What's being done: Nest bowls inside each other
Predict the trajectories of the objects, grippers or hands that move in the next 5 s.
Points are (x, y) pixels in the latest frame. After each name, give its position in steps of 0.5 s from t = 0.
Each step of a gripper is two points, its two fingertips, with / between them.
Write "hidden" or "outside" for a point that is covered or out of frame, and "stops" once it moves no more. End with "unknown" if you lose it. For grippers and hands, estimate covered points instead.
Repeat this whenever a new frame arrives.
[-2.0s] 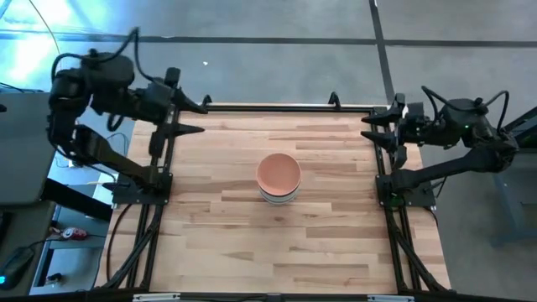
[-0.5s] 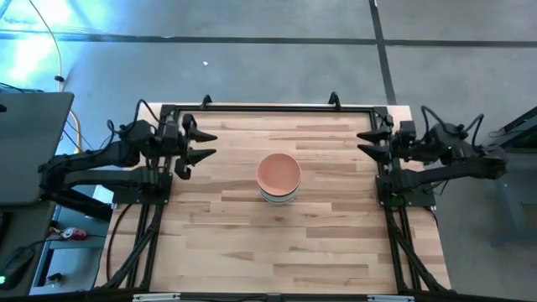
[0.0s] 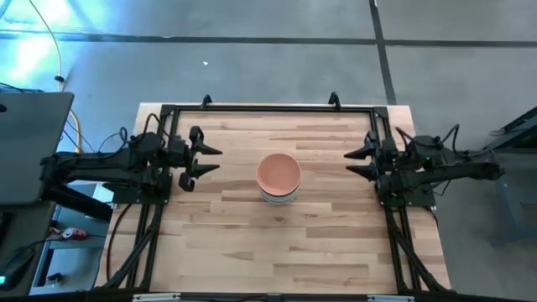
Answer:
robot's left gripper: (222, 152)/(221, 164) (222, 158)/(221, 169) (219, 151)/(220, 162) (219, 153)/(220, 165) (217, 151)/(218, 163) (213, 146)/(213, 157) (212, 138)/(214, 148) (208, 138)/(210, 149) (205, 145)/(205, 156) (207, 154)/(207, 165) (206, 150)/(206, 161)

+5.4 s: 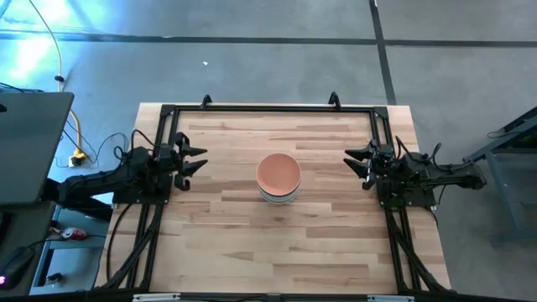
robot's left gripper: (208, 151)/(208, 160) (210, 159)/(210, 165) (211, 158)/(211, 165) (210, 163)/(208, 171) (207, 171)/(205, 179) (208, 164)/(207, 172) (210, 156)/(210, 164) (211, 161)/(210, 169) stops
robot's right gripper: (343, 159)/(345, 152) (342, 161)/(343, 154) (341, 165)/(342, 157) (340, 170)/(341, 162) stops

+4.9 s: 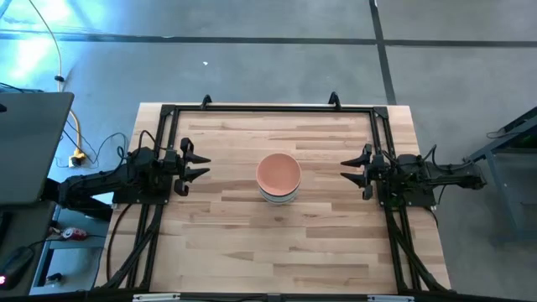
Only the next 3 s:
black computer mouse: (15, 268) (15, 267) (13, 266) (5, 265) stops

